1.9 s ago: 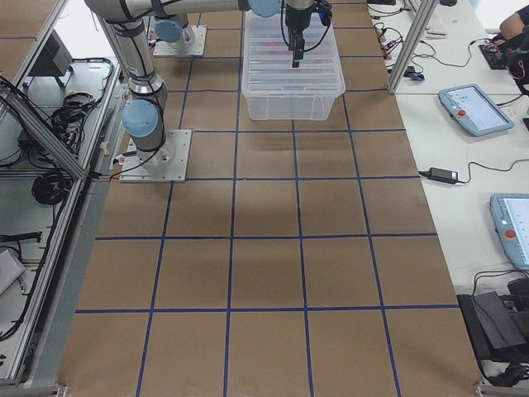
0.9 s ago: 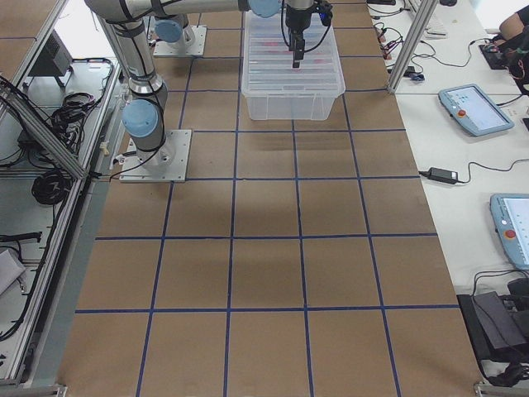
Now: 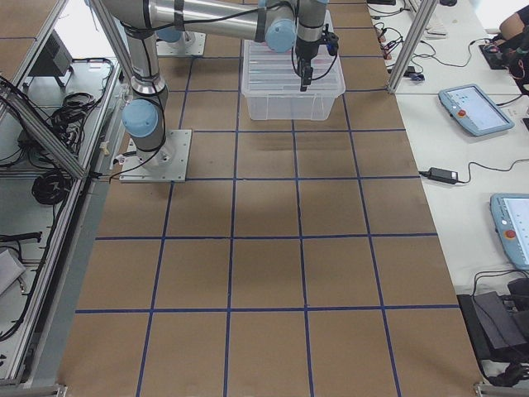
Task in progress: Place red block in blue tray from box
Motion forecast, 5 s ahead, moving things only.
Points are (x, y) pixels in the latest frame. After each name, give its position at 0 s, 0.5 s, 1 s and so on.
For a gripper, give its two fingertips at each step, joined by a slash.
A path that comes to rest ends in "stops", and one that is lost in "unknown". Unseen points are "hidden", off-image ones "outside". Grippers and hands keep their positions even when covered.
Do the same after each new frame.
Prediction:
clear ribbed plastic lid: (291, 48) (291, 48) (291, 48) (292, 58) (293, 68) (293, 72) (293, 76) stops
robot's left gripper: outside outside outside outside outside outside outside outside (284, 1)/(285, 11) (287, 17)/(289, 28) (288, 26)/(290, 36)
robot's right gripper: (300, 75)/(303, 91) (302, 87)/(305, 103) (301, 92)/(305, 107) (303, 104)/(307, 117) (305, 116)/(309, 130) (306, 127)/(308, 142) (306, 129)/(307, 144) (306, 128)/(307, 143) (311, 87)/(316, 101) (302, 53)/(306, 70) (292, 48)/(296, 66)

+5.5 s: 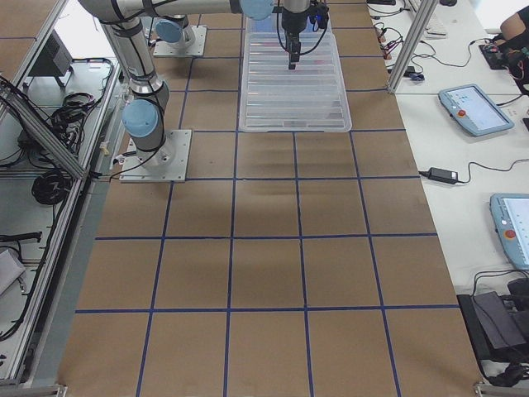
clear ribbed plastic lid: (293, 79) (293, 79) (293, 79) (293, 79) (293, 79) (293, 79) (293, 79) (293, 79) (292, 71) (292, 60) (291, 56)
robot's left gripper: (288, 36)/(290, 46) (285, 42)/(287, 52) (286, 47)/(287, 52) (291, 36)/(292, 40) (294, 17)/(296, 21) outside outside/(293, 1) (289, 15)/(289, 18) (289, 9)/(289, 15) outside outside
robot's right gripper: (289, 51)/(292, 68) (284, 53)/(287, 70) (284, 53)/(287, 70) (284, 54)/(287, 71) (287, 61)/(290, 78) (293, 98)/(299, 118) (291, 131)/(296, 151) (288, 137)/(291, 157) (289, 132)/(290, 152) (290, 112)/(291, 131) (287, 98)/(290, 115)

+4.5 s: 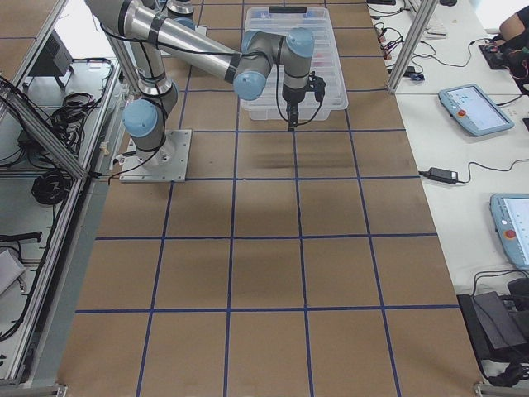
clear ribbed plastic lid: (292, 60) (291, 56) (291, 52) stops
robot's right gripper: (290, 112)/(291, 131) (287, 98)/(290, 115) (288, 94)/(291, 111) (297, 76)/(300, 93) (300, 50)/(302, 66) stops

